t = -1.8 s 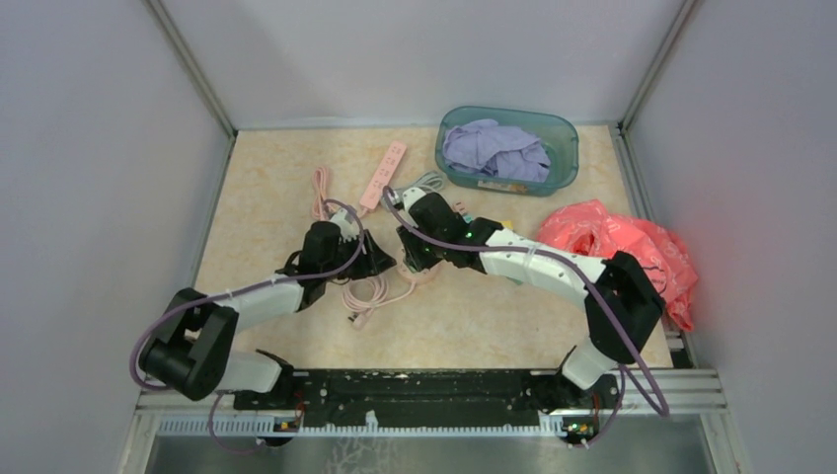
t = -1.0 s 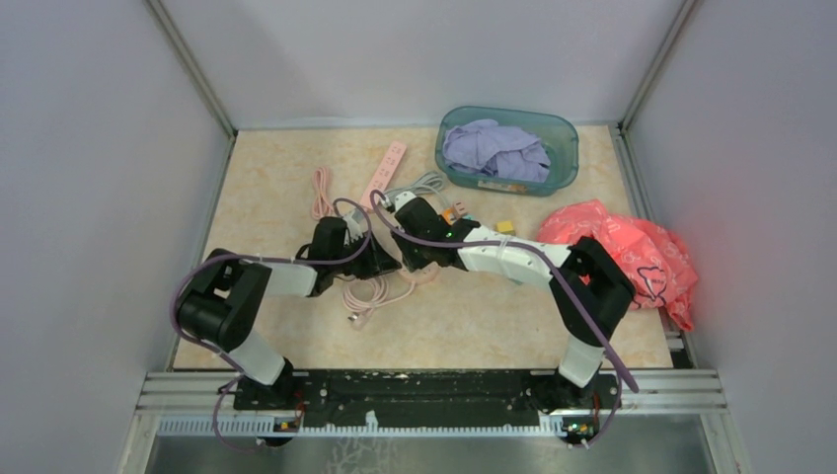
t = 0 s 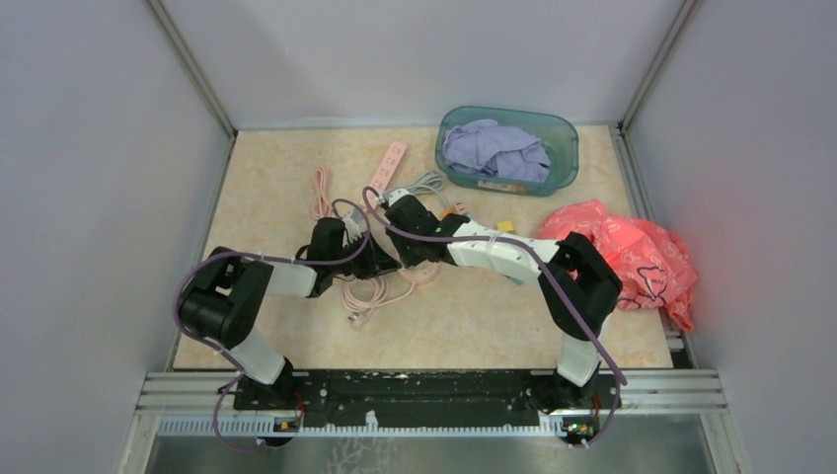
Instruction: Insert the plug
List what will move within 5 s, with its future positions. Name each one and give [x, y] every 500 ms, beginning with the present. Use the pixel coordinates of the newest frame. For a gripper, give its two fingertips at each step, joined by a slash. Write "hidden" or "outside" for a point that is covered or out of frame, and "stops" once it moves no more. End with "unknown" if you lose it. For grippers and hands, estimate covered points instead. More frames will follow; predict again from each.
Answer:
green cube plug: hidden hidden hidden hidden hidden hidden [411, 261] [421, 256] [431, 251] stops
round pink socket hub: [417, 263] [417, 263] [417, 263] [417, 263] [417, 263] [417, 263] [417, 263] [429, 258] [440, 252] stops
robot's left gripper: [395, 267]/[399, 264] [395, 267]/[399, 264] [395, 267]/[399, 265] [394, 268]/[398, 266] [389, 263]/[397, 259] [354, 253]/[372, 246] [341, 283]/[364, 273] [364, 294]/[377, 287] [385, 271]/[404, 262] [354, 233]/[384, 227] [352, 202]/[382, 208]
robot's right gripper: [404, 257]/[411, 253] [404, 260]/[411, 256] [403, 260]/[410, 256] [405, 263]/[412, 259] [403, 261]/[410, 256] [410, 270]/[429, 257] [433, 264]/[462, 245] [462, 258]/[495, 245] [478, 252]/[513, 243] [485, 251]/[520, 244] [494, 246]/[530, 242]

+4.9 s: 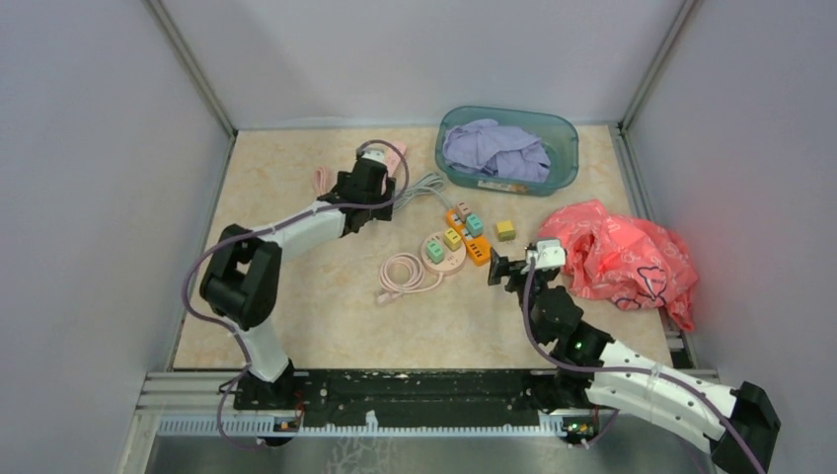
long pink power strip: [382, 177] [376, 182] [371, 188] [354, 218] [347, 257] [370, 271] [374, 275] stops
robot's left gripper: [351, 203]/[382, 207] [353, 202]/[377, 208] [356, 209]/[371, 212] [341, 255]/[357, 253] [343, 302]/[359, 298] [362, 316]/[379, 312] [375, 323]/[399, 319] [369, 315]/[402, 309] [351, 286]/[384, 278] [344, 278]/[375, 270] [350, 276]/[380, 270]
robot's right gripper: [493, 247]/[529, 242] [494, 248]/[530, 244] [493, 249]/[529, 245] [491, 251]/[527, 245] [483, 254]/[519, 246] [486, 253]/[523, 246] [495, 258]/[532, 254] [498, 261]/[535, 259] [505, 260]/[539, 264] [507, 268]/[539, 275] [510, 268]/[530, 273]

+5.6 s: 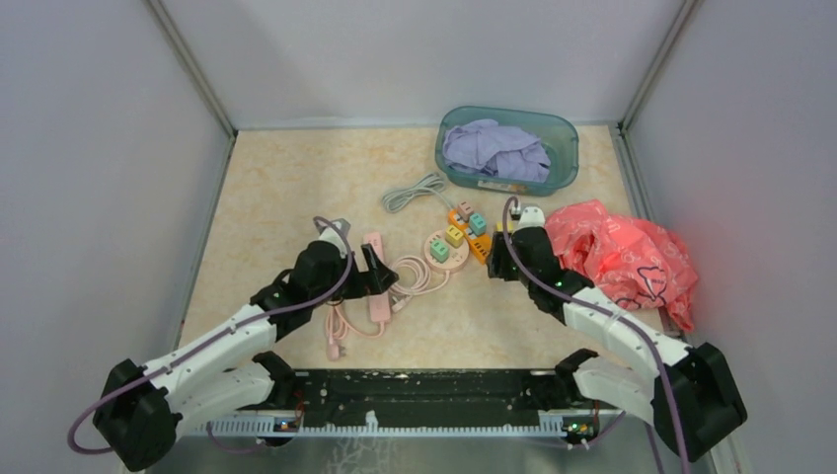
teal cube plug: hidden [451, 261] [432, 267] [426, 265] [420, 262] [410, 262] stops
robot's left gripper: [367, 279]/[396, 275] [384, 271]/[409, 269] [398, 266]/[418, 265] [409, 267]/[424, 266] [414, 266]/[418, 266] [402, 264]/[406, 266] [406, 269]/[408, 274] [408, 272]/[409, 279] [408, 274]/[409, 281] [408, 276]/[409, 283] [396, 263]/[404, 276]
robot's right gripper: [489, 258]/[508, 257] [449, 265]/[466, 254] [424, 278]/[438, 262] [416, 275]/[428, 258] [411, 273]/[424, 255] [423, 268]/[440, 244] [416, 274]/[422, 248] [414, 279]/[414, 267] [413, 280]/[412, 270] [410, 275]/[409, 268] [408, 271]/[409, 263]

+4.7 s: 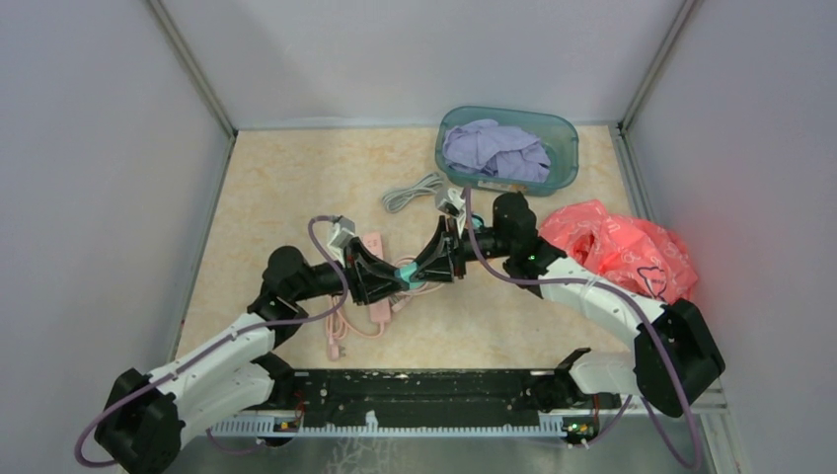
teal cube plug: [409, 274] [405, 263] [405, 260] [401, 258] [395, 257] [386, 257] [383, 256] stops
robot's left gripper: [406, 273]/[408, 281] [373, 258]/[389, 263] [361, 281]/[380, 276] [369, 298]/[381, 294] [378, 302]/[383, 299] [379, 303]/[383, 300] [381, 303]/[385, 300] stops
robot's right gripper: [409, 276]/[409, 268] [407, 260]/[409, 254] [402, 257]/[407, 252] [395, 249]/[402, 245] [389, 254]/[397, 250] [380, 252]/[388, 249] stops

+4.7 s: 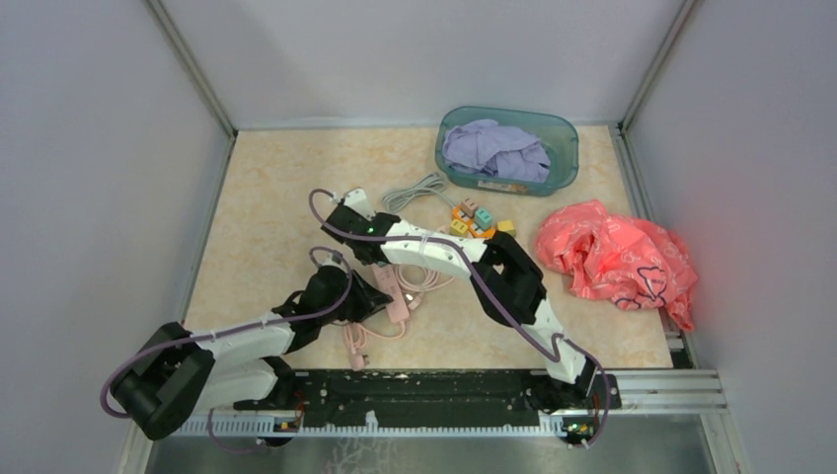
robot's left gripper: [387, 304]/[392, 299] [383, 307]/[391, 301] [374, 308]/[389, 297] [357, 296]/[381, 284] [335, 269]/[366, 261] [302, 240]/[339, 238] [296, 242]/[334, 240] [300, 241]/[338, 241] [313, 240]/[348, 245] [329, 247]/[362, 253] [344, 247]/[373, 248]
robot's right gripper: [377, 255]/[385, 251] [375, 252]/[383, 248] [371, 250]/[394, 237] [428, 230]/[463, 219] [495, 214]/[531, 213] [500, 221]/[526, 222] [499, 227]/[522, 228] [499, 228]/[521, 228] [502, 229]/[516, 229] [501, 220]/[516, 222] [469, 218]/[484, 220]

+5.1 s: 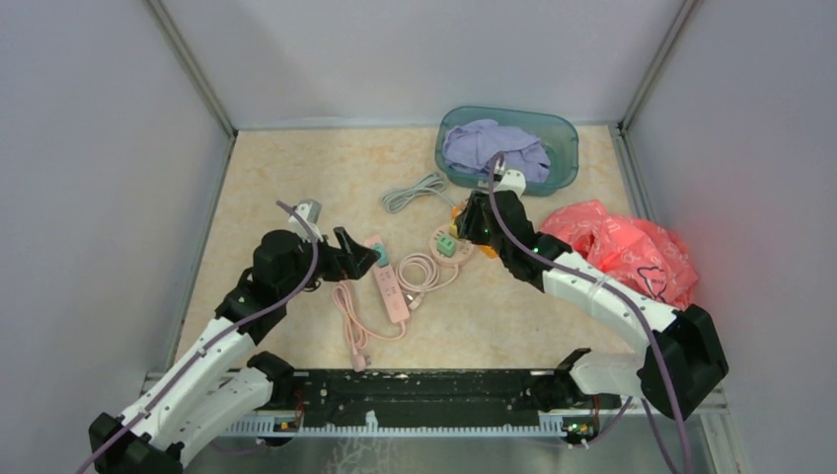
yellow cube plug: hidden hidden hidden hidden hidden hidden [398, 249] [412, 268] [424, 285] [425, 294] [422, 296]
robot's left gripper: [352, 254]/[379, 253] [382, 261]/[404, 262] [386, 260]/[405, 259] [389, 253]/[406, 254] [396, 253]/[407, 254] [396, 252]/[402, 253] [391, 253]/[398, 256] [406, 268]/[412, 275] [417, 289]/[419, 299] [418, 296]/[419, 306] [417, 297]/[418, 307]
robot's right gripper: [459, 219]/[474, 221] [424, 232]/[438, 234] [406, 237]/[420, 238] [400, 240]/[413, 241] [397, 240]/[410, 241] [390, 242]/[406, 241] [386, 247]/[412, 237] [419, 260]/[440, 230] [428, 305]/[429, 271] [428, 306]/[426, 285] [425, 301]/[424, 292]

